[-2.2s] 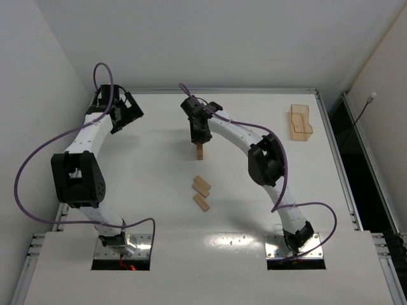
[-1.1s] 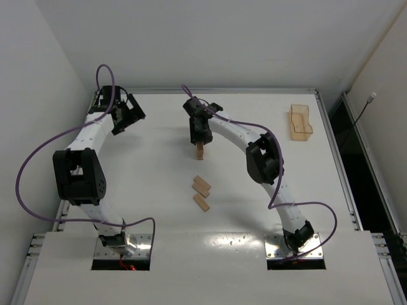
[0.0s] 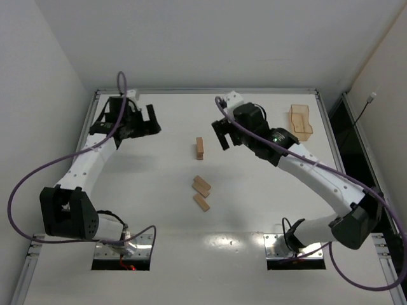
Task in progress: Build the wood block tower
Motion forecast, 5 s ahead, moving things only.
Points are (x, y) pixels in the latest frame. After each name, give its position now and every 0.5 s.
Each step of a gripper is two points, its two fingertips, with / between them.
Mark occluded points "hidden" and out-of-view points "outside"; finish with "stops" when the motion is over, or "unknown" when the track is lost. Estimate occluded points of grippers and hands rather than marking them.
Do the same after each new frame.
wood block: (202, 203) (202, 203) hidden hidden hidden hidden hidden hidden (214, 142) (201, 138) (200, 140)
robot's left gripper: (142, 132)/(162, 129) (197, 180)/(204, 196) (195, 195)/(195, 213) (206, 200)/(201, 216) (205, 200)/(198, 212) (203, 202)/(197, 211) (204, 203)/(202, 207) (232, 163)/(235, 166) (212, 141)/(216, 141) (201, 137)/(205, 137) (199, 140)/(203, 140)
robot's right gripper: (221, 137)/(240, 125) (274, 158)/(294, 150) (280, 161)/(300, 154) (280, 161)/(300, 154) (282, 159)/(302, 153) (283, 159)/(302, 154) (282, 159)/(300, 154) (278, 160)/(296, 154) (275, 159)/(293, 156) (271, 156)/(292, 155) (270, 153)/(290, 153)

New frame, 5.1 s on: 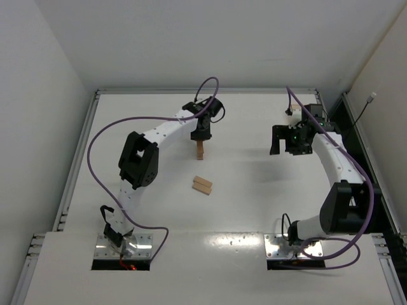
robot's left gripper: (199, 140)/(202, 140) (199, 142)/(203, 142) (198, 144)/(204, 144) (194, 147)/(209, 147) (198, 150)/(203, 150) (196, 150)/(209, 150) (199, 137)/(214, 138) (122, 69)/(143, 60) (107, 99)/(127, 89) (107, 102)/(125, 91) (109, 106)/(126, 96)
robot's right gripper: (270, 153)/(290, 153) (270, 152)/(290, 152) (270, 151)/(290, 151) (270, 151)/(290, 151) (270, 151)/(290, 151) (270, 152)/(290, 151) (268, 152)/(288, 151) (224, 170)/(234, 156) (208, 180)/(218, 166) (202, 176)/(212, 162) (194, 185)/(203, 170)

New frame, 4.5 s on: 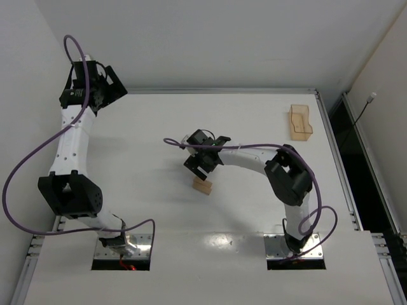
wood block: (203, 182) (203, 182) (203, 182) (205, 181) (210, 178) (214, 183) (214, 183) (214, 183) (213, 184) (209, 166) (195, 122)
robot's left gripper: (107, 102)/(125, 91) (109, 106)/(126, 96) (109, 107)/(127, 96) (111, 107)/(129, 97) (113, 108)/(130, 97) (113, 108)/(130, 97) (112, 108)/(129, 97) (112, 108)/(129, 97) (112, 108)/(129, 98) (110, 120)/(127, 109) (107, 119)/(124, 108)
robot's right gripper: (202, 176)/(212, 162) (194, 185)/(203, 170) (195, 185)/(205, 171) (200, 179)/(210, 166) (205, 175)/(215, 163) (207, 182)/(214, 173) (210, 185)/(215, 178) (209, 186)/(213, 180) (210, 185)/(212, 182) (205, 167)/(207, 165) (192, 119)/(196, 118)

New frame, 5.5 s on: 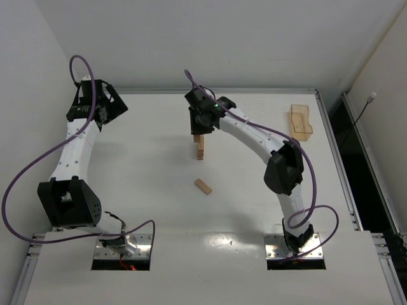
robot's right gripper: (195, 133)/(198, 132) (196, 134)/(199, 134) (196, 135)/(199, 135) (198, 136)/(201, 135) (199, 139)/(202, 138) (194, 140)/(205, 139) (190, 146)/(202, 141) (205, 193)/(210, 181) (195, 187)/(200, 178) (198, 187)/(203, 180) (201, 187)/(201, 187)

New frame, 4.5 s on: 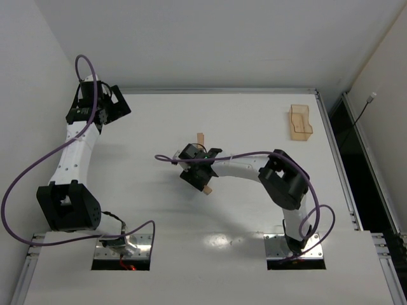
wood block: (203, 186) (204, 187) (178, 152) (190, 126) (201, 128) (200, 134) (200, 136) stops
robot's left gripper: (108, 119)/(129, 109) (108, 119)/(129, 109) (107, 122)/(127, 112) (104, 123)/(124, 111) (104, 123)/(124, 111) (104, 123)/(124, 111) (104, 123)/(124, 111) (105, 123)/(125, 111) (106, 123)/(126, 111) (106, 123)/(126, 111) (110, 126)/(130, 117)
robot's right gripper: (199, 187)/(203, 180) (201, 187)/(201, 187) (181, 165)/(183, 163) (187, 126)/(191, 126) (199, 125)/(202, 125) (198, 132)/(201, 132) (196, 134)/(199, 133) (196, 135)/(200, 135) (197, 137)/(201, 137) (193, 138)/(205, 136) (195, 131)/(212, 122)

